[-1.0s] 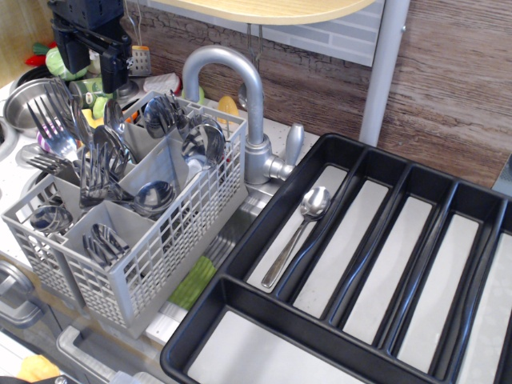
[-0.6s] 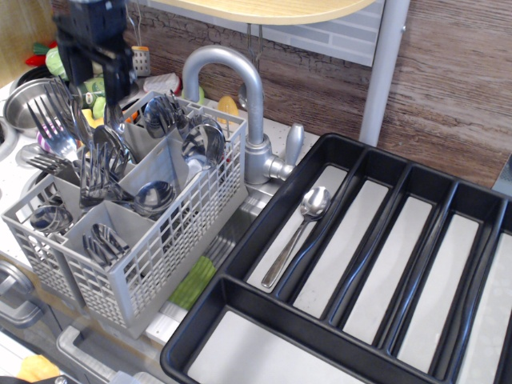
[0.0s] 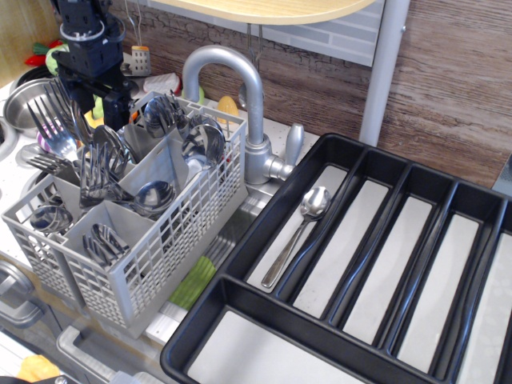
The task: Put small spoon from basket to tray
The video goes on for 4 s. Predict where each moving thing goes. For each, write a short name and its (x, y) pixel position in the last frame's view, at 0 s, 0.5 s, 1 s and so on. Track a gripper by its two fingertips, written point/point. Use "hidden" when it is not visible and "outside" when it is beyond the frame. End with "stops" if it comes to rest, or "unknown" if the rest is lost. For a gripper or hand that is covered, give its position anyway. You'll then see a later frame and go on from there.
small metal spoon: (128, 156) (125, 151) (125, 123) (122, 62) (174, 22) (238, 96) (255, 135) (250, 183) (251, 226)
black robot gripper: (81, 112)/(117, 130) (89, 127)/(107, 121) (95, 88)/(106, 89) outside outside (223, 50)/(235, 54) (222, 85)/(235, 88) (221, 142)/(233, 145) (230, 194)/(241, 198)

